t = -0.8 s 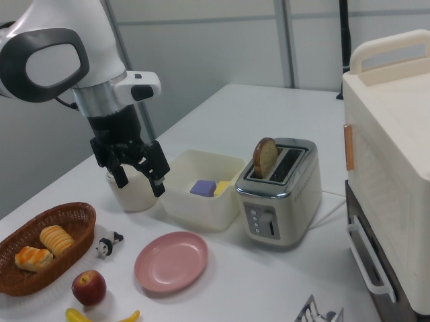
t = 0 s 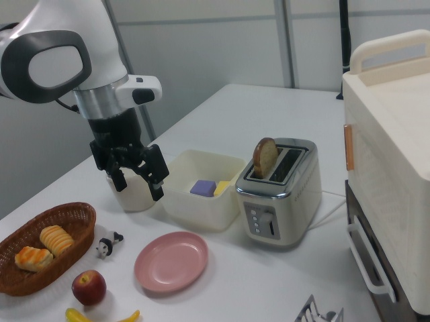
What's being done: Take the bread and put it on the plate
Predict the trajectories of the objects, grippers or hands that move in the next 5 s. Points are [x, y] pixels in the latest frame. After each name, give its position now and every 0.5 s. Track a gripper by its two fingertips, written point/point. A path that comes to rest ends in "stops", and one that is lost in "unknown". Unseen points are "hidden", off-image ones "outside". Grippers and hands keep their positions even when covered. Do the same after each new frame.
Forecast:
slice of bread: [266, 168] [266, 168] [266, 168] [266, 168] [266, 168] [266, 168] [266, 168] [263, 150] [258, 126] [228, 148] [189, 189]
gripper: [159, 197]/[126, 189] [161, 200]/[127, 191] [188, 193]/[155, 186] [227, 182]/[195, 177] [251, 168]/[221, 165] [265, 161]/[237, 159] [262, 165]/[254, 165] [262, 157]/[259, 157] [252, 115]/[249, 115] [221, 133]/[218, 133] [163, 178]/[160, 177]

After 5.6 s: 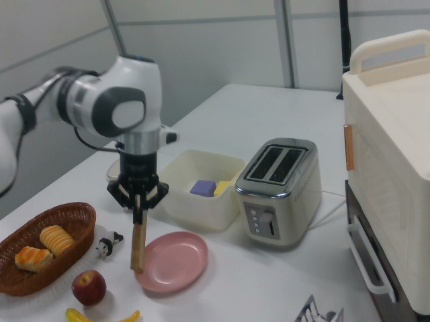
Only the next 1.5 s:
slice of bread: [139, 240] [160, 251] [181, 263] [181, 263]
gripper: [141, 221]/[138, 221] [161, 236]/[144, 235] [176, 229]/[139, 226] [177, 208]/[142, 201]

